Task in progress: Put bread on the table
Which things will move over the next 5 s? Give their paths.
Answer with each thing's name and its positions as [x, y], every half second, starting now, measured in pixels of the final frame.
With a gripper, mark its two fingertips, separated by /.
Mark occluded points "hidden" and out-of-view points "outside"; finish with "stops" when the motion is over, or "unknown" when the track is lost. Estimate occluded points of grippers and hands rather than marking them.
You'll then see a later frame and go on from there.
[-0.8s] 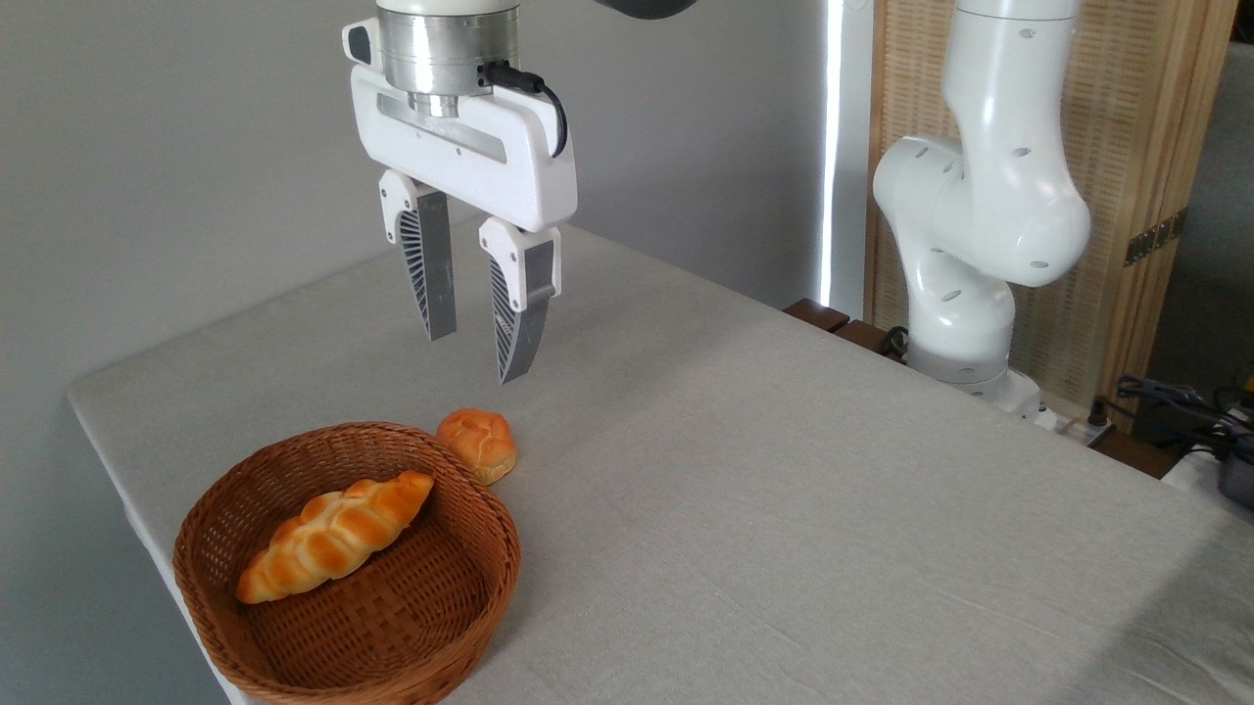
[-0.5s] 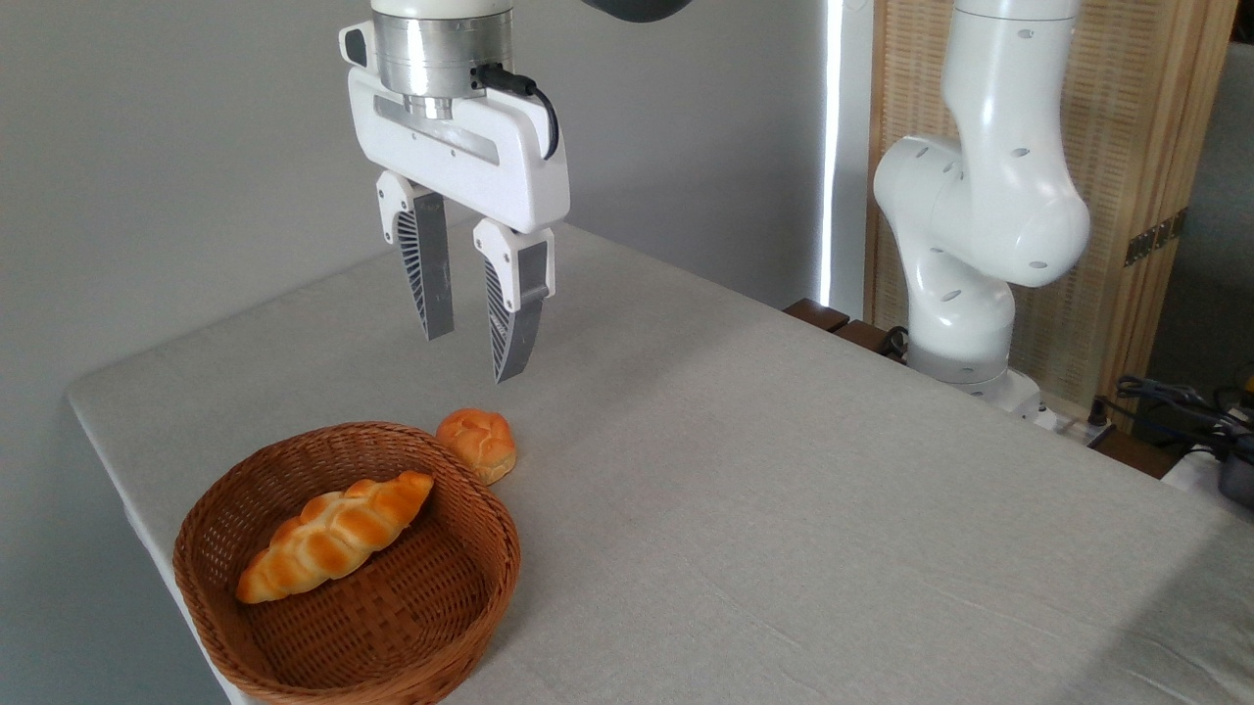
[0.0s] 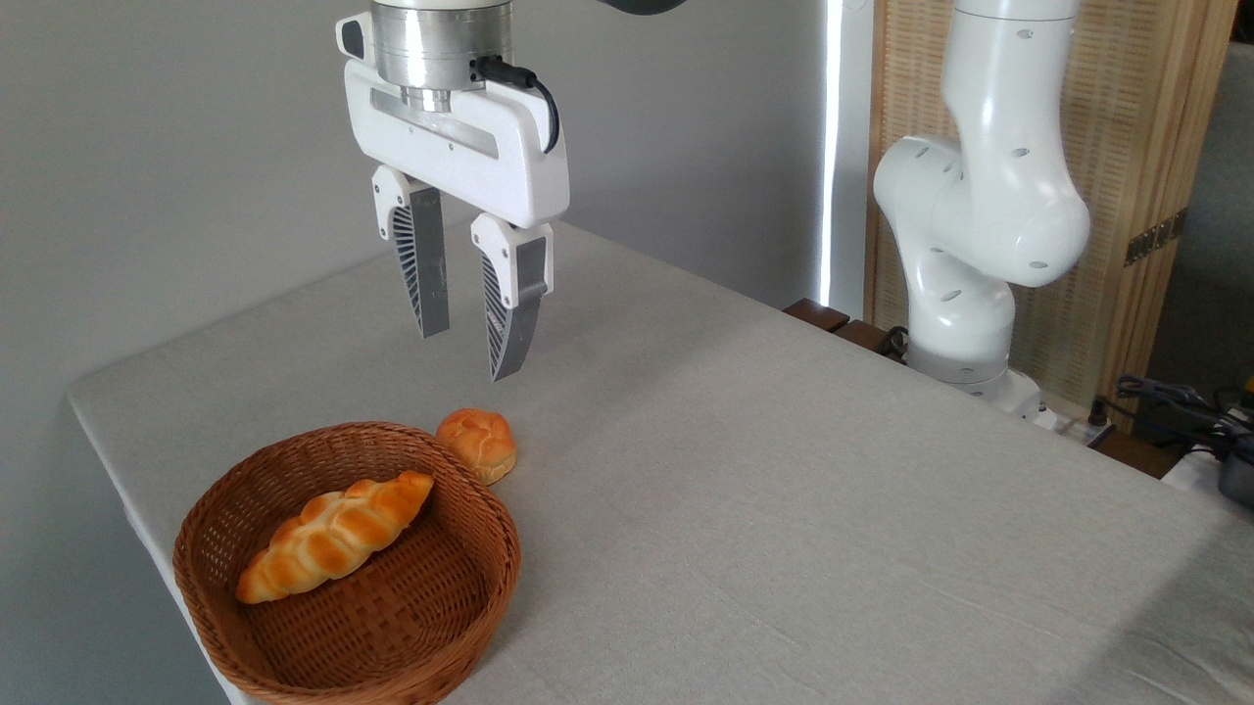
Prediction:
braided bread loaf: [335, 537] [335, 537] [335, 537] [335, 537] [335, 537] [336, 537] [333, 538] [315, 523] [390, 488] [488, 448] [586, 409]
robot gripper: [431, 335]/[500, 378] [431, 339]/[502, 380] [391, 363]/[456, 410] [353, 398]/[411, 451] [336, 466]/[388, 520] [337, 505]/[382, 555] [336, 512]/[373, 552] [318, 491]/[353, 530] [387, 453]/[425, 491] [479, 411]/[521, 448] [570, 370]/[617, 405]

